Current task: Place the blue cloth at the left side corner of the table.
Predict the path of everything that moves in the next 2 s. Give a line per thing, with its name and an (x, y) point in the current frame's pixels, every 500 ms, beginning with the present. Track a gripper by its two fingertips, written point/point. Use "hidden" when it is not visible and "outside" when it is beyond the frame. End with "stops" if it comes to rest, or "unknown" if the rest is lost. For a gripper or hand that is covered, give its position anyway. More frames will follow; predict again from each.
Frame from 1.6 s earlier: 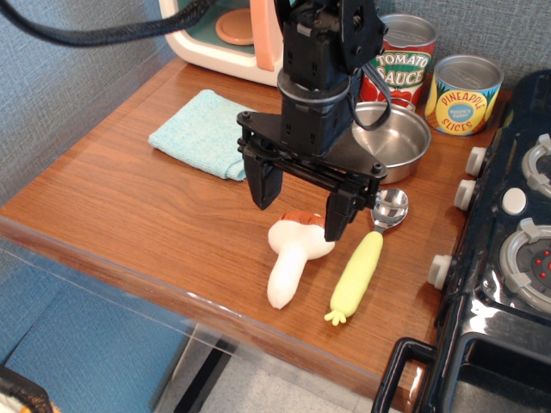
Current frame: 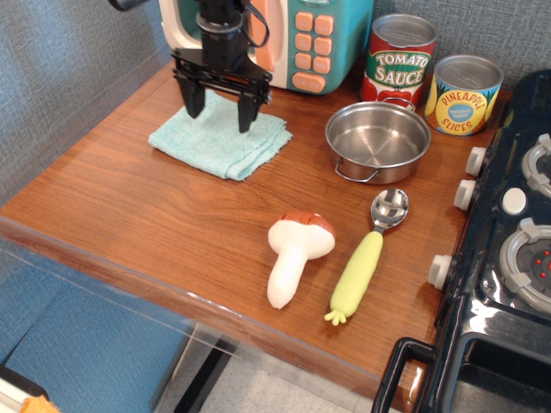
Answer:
light blue cloth: (220, 135) (220, 139) (207, 159) (174, 201) (148, 220)
black robot gripper: (194, 117)/(244, 132) (196, 127)/(243, 141) (185, 149)/(231, 163) (150, 187)/(200, 203) (121, 206)/(174, 223)

